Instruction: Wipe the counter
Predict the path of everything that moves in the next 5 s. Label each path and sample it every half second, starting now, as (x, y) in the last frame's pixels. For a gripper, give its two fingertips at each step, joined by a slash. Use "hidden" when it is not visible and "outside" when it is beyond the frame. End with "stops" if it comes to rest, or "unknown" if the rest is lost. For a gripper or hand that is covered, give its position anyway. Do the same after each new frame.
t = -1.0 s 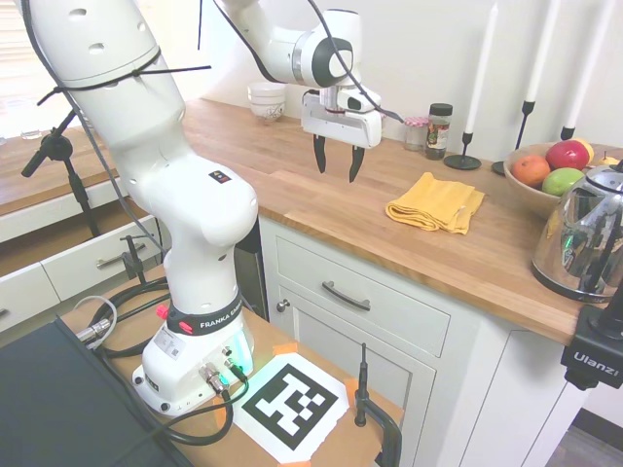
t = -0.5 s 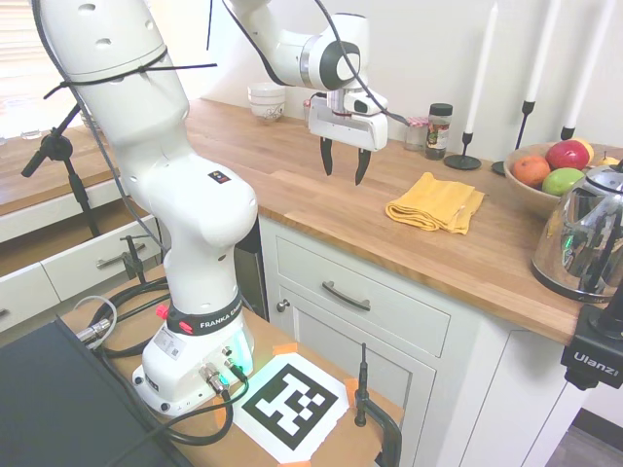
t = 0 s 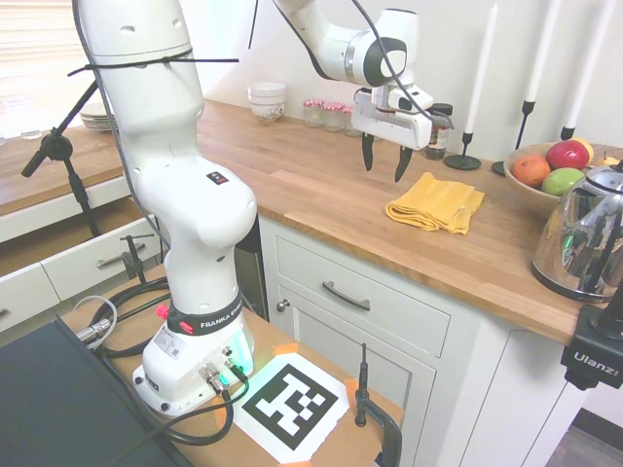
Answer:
yellow folded cloth: (435, 204) (435, 204) (435, 204) (435, 204) (435, 204) (435, 204) (435, 203) (434, 201) (415, 193) (385, 186) (351, 178)
gripper: (398, 177)/(373, 167) (437, 181)/(411, 169) (459, 189)/(432, 175) (457, 201)/(432, 187) (456, 205)/(431, 191) (456, 205)/(432, 192) (449, 202)/(435, 193) (443, 197)/(439, 195) (430, 193)/(428, 192) (373, 176)/(371, 175) (331, 167)/(329, 166)

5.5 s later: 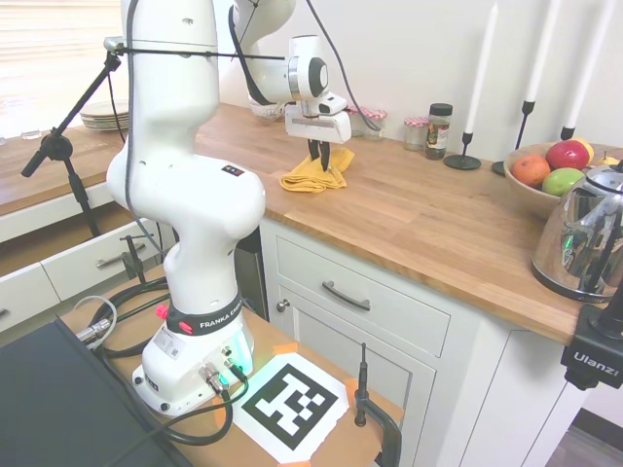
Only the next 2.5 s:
yellow folded cloth: (317, 170) (354, 178) (407, 195) (434, 206) (437, 209) (438, 210)
gripper: (326, 166)/(324, 166) (369, 176)/(367, 176) (419, 193)/(417, 192) (445, 204)/(442, 202) (449, 206)/(444, 203) (457, 211)/(441, 201)

